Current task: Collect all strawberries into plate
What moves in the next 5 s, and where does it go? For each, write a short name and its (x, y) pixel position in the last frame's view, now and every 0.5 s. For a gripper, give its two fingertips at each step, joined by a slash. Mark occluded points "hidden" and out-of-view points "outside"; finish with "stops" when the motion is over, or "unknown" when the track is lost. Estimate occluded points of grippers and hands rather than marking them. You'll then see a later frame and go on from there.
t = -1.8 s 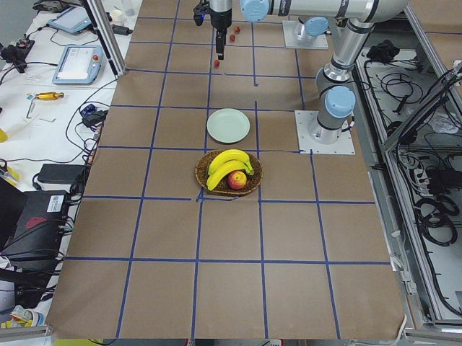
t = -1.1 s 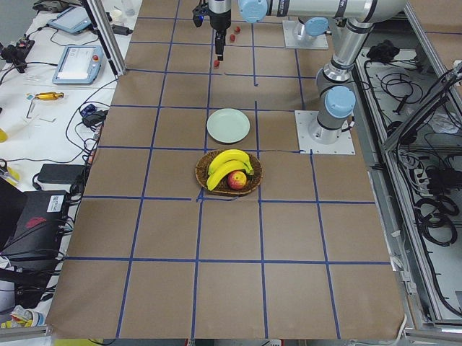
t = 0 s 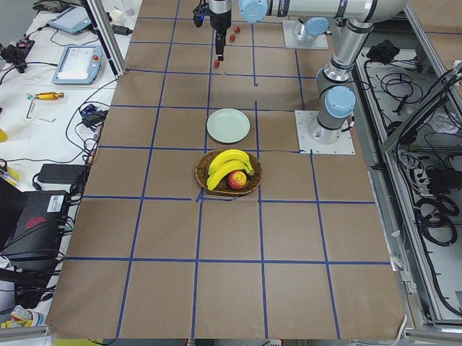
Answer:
red strawberry: (238, 30) (238, 30) (238, 30) (238, 30) (238, 30) hidden hidden hidden hidden (230, 75) (232, 86)
robot's right gripper: outside outside (225, 10)/(224, 1) (236, 25)/(232, 16) (241, 31)/(238, 24) (239, 33)/(237, 27) (236, 33)/(236, 30) (225, 32)/(225, 29) (223, 49)/(223, 46) (230, 79)/(232, 75) (230, 85)/(232, 79)

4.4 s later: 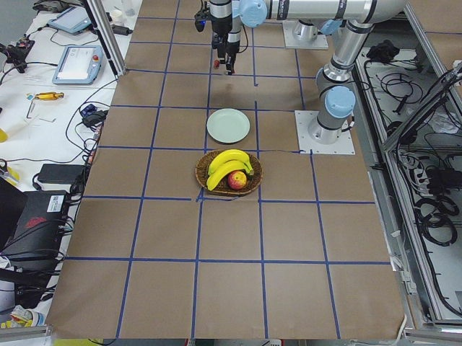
red strawberry: (230, 73) (232, 85) (229, 82) (227, 78) (224, 75) stops
red strawberry: hidden hidden hidden hidden (232, 37) (232, 37) hidden hidden hidden (231, 86) (226, 87)
robot's right gripper: (230, 74)/(231, 71) (231, 86)/(233, 81) (223, 71)/(226, 60) (224, 46)/(224, 35) (230, 41)/(227, 32) (232, 41)/(230, 33) (230, 41)/(230, 37) (222, 50)/(223, 46) (230, 76)/(232, 72) (230, 87)/(232, 83) (227, 85)/(230, 78)

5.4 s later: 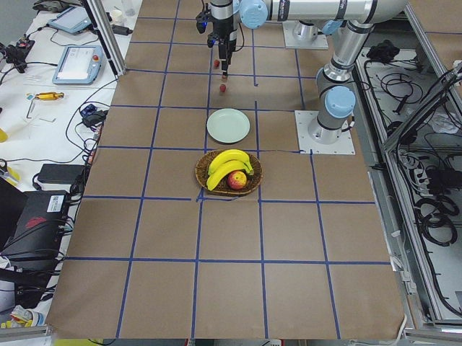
red strawberry: (217, 63) (217, 63) (217, 63) (217, 63) (213, 62) (214, 67) (222, 76) (230, 86) (237, 94) stops
robot's right gripper: (224, 70)/(227, 60) (225, 64)/(227, 54) (218, 66)/(221, 56) (217, 67)/(220, 58) (215, 65)/(216, 61) (212, 68)/(214, 66) (235, 87)/(236, 84) (239, 92)/(241, 87) (228, 73)/(230, 63) (224, 30)/(225, 20) outside

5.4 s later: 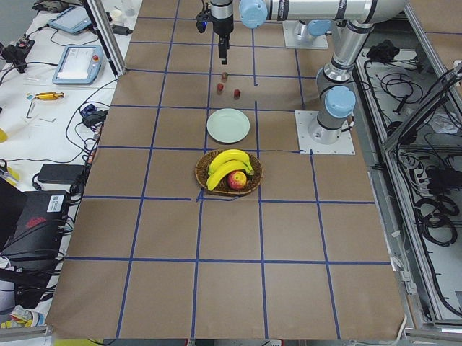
red strawberry: (237, 94) (237, 94) (237, 94) (237, 94) (237, 94) (236, 100) (235, 108) (234, 116) (229, 119) stops
robot's left gripper: (225, 65)/(227, 51) (223, 69)/(224, 55) (223, 88)/(224, 75) (234, 96)/(235, 86) (238, 99)/(238, 90) (233, 95)/(234, 91) (229, 107)/(230, 103) (235, 118)/(235, 112) (227, 100)/(226, 89) (222, 90)/(220, 81) (222, 94)/(220, 85)

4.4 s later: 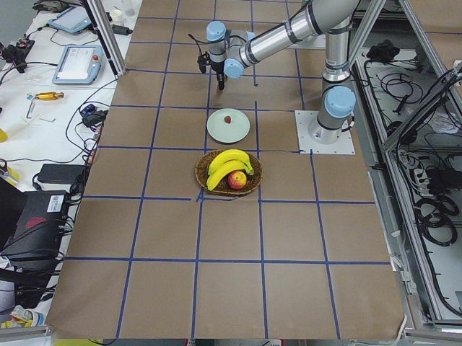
red strawberry: hidden hidden hidden hidden hidden hidden hidden (225, 76) (224, 81) (223, 89) (222, 98)
red strawberry: (220, 86) (219, 89) (219, 92) (220, 97) (226, 112) (230, 123) stops
robot's left gripper: (222, 90)/(220, 80) (222, 93)/(220, 85) (218, 90)/(217, 85) (221, 104)/(221, 100) (230, 123)/(231, 118) (229, 118)/(230, 106) (225, 89)/(223, 76) (226, 80)/(223, 68) (227, 82)/(225, 72) (223, 77)/(222, 72) (219, 91)/(219, 86)

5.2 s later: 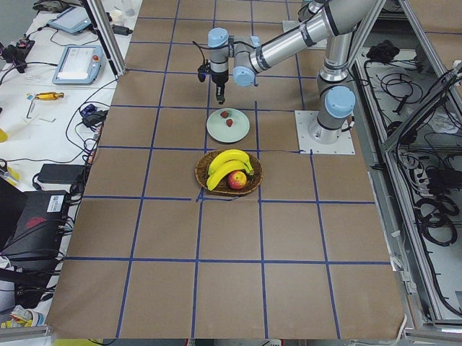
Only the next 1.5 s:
red strawberry: (221, 102) (224, 110) (228, 119) (231, 127)
robot's left gripper: (221, 105)/(222, 100) (229, 127)/(230, 121) (226, 120)/(228, 108) (221, 76)/(223, 61)

